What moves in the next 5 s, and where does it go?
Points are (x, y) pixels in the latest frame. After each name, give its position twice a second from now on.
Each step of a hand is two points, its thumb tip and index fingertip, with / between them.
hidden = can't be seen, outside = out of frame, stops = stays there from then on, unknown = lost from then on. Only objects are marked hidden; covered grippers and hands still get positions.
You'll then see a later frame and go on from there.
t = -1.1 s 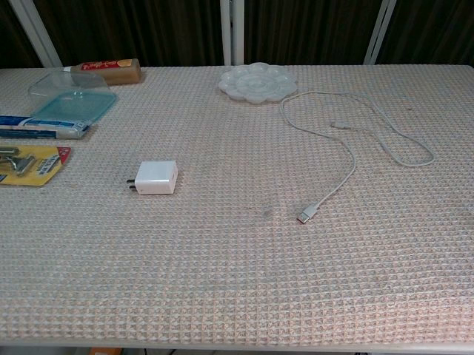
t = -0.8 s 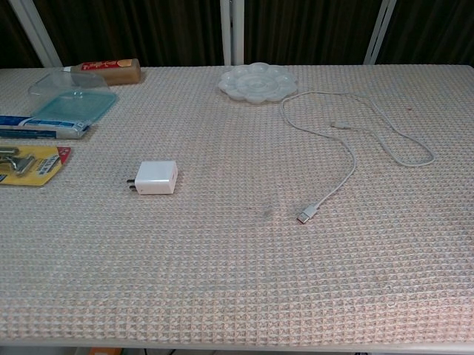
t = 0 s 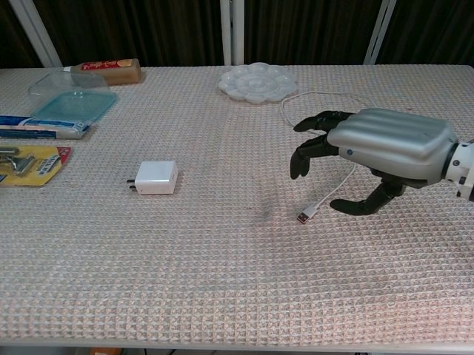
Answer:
white USB wall charger: (156, 177) (156, 177) (156, 177) (156, 177) (156, 177) (156, 177) (156, 177) (156, 177) (156, 177) (156, 178) (155, 165)
white USB cable: (355, 139) (355, 139) (355, 139) (355, 139) (355, 139) (355, 135) (356, 128) (366, 116) (370, 118) stops
left robot hand: outside outside outside outside outside outside outside (93, 177)/(128, 126) (133, 193)/(157, 150) (150, 200)/(161, 163) (155, 181)/(155, 150)
right robot hand: (332, 204)/(294, 177) (319, 212)/(300, 196) (320, 216)/(306, 205) (318, 216)/(305, 207) (314, 215)/(305, 207) (320, 196)/(311, 188) (336, 156)/(327, 146) (386, 84)/(377, 72) (404, 90)/(396, 78) (415, 95)/(407, 83) (401, 97)/(394, 86)

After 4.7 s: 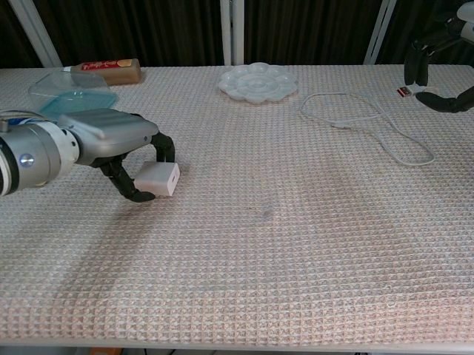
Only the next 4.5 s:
white USB wall charger: (156, 178) (154, 156) (152, 121) (161, 88) (178, 87) (186, 87) (190, 89) (193, 91) (186, 94) (166, 141)
white USB cable: (372, 120) (367, 120) (357, 120) (339, 119) (332, 118) (330, 118) (328, 118) (329, 118) (327, 119) (319, 130)
left robot hand: (153, 197)/(161, 163) (157, 171)/(150, 141) (158, 133)/(139, 106) (170, 100)/(145, 73) (188, 100)/(162, 72) (196, 101)/(169, 72) (199, 103)/(173, 74) (202, 104)/(176, 75) (196, 107)/(170, 78) (160, 147)/(160, 114)
right robot hand: (417, 95)/(410, 84) (391, 98)/(384, 87) (333, 97)/(327, 85) (246, 92)/(242, 82) (226, 89)/(223, 79) (220, 90)/(217, 79) (217, 92)/(213, 82) (218, 93)/(214, 83) (232, 95)/(234, 85) (304, 72)/(300, 42)

